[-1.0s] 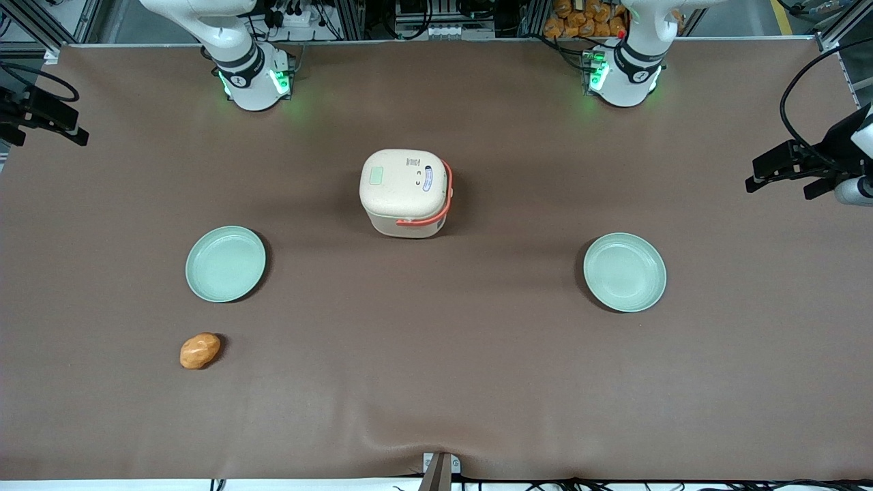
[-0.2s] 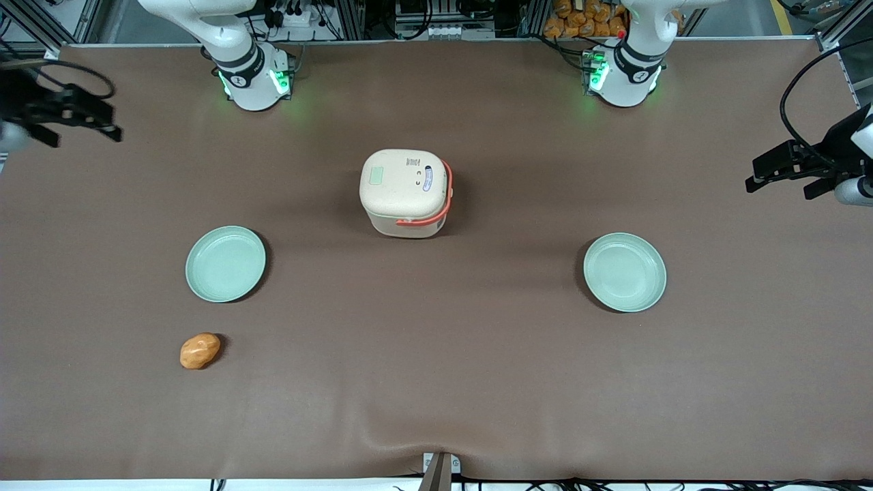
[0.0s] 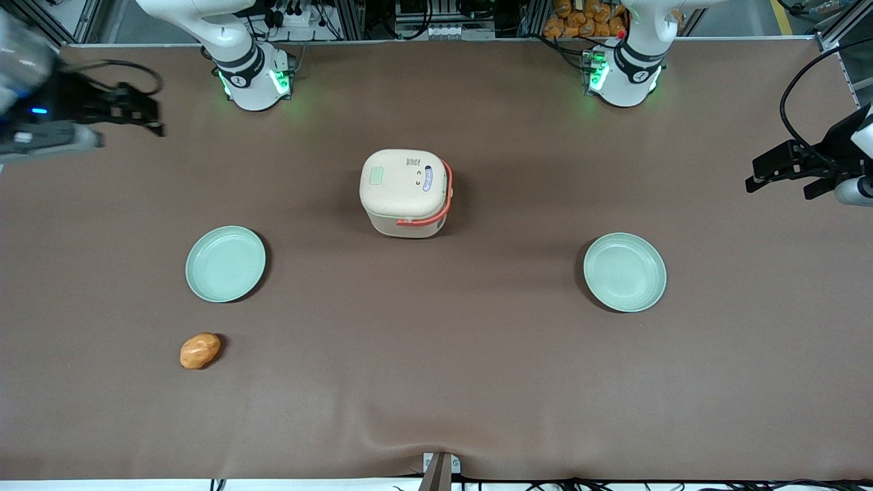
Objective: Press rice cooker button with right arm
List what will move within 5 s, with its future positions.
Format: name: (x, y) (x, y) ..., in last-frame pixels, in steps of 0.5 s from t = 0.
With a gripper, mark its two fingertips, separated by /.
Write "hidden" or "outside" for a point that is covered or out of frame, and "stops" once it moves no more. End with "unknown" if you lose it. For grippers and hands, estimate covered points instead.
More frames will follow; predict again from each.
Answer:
gripper: (106, 142)/(163, 131) (235, 131)/(286, 119) (309, 116)/(355, 110) (321, 130)/(365, 125) (340, 139)/(364, 136) (370, 137)/(370, 137) (382, 149)/(382, 149) (377, 159)/(377, 159) stops

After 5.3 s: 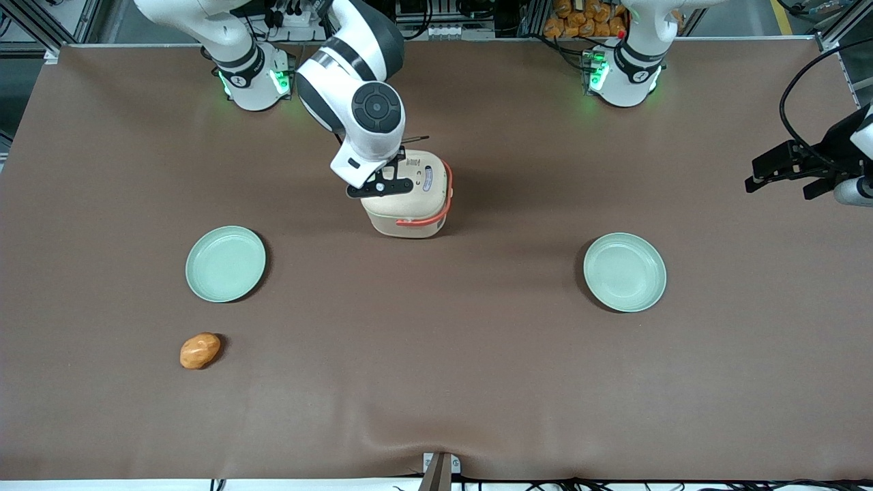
gripper: (373, 165)/(374, 165) (372, 179)/(372, 179) (372, 180)/(372, 179) (372, 180)/(372, 180) (372, 180)/(372, 180) (369, 177)/(369, 177) (362, 163)/(365, 162) (299, 186)/(336, 184) (195, 228)/(248, 220) (108, 223)/(161, 219) (51, 175)/(110, 171)

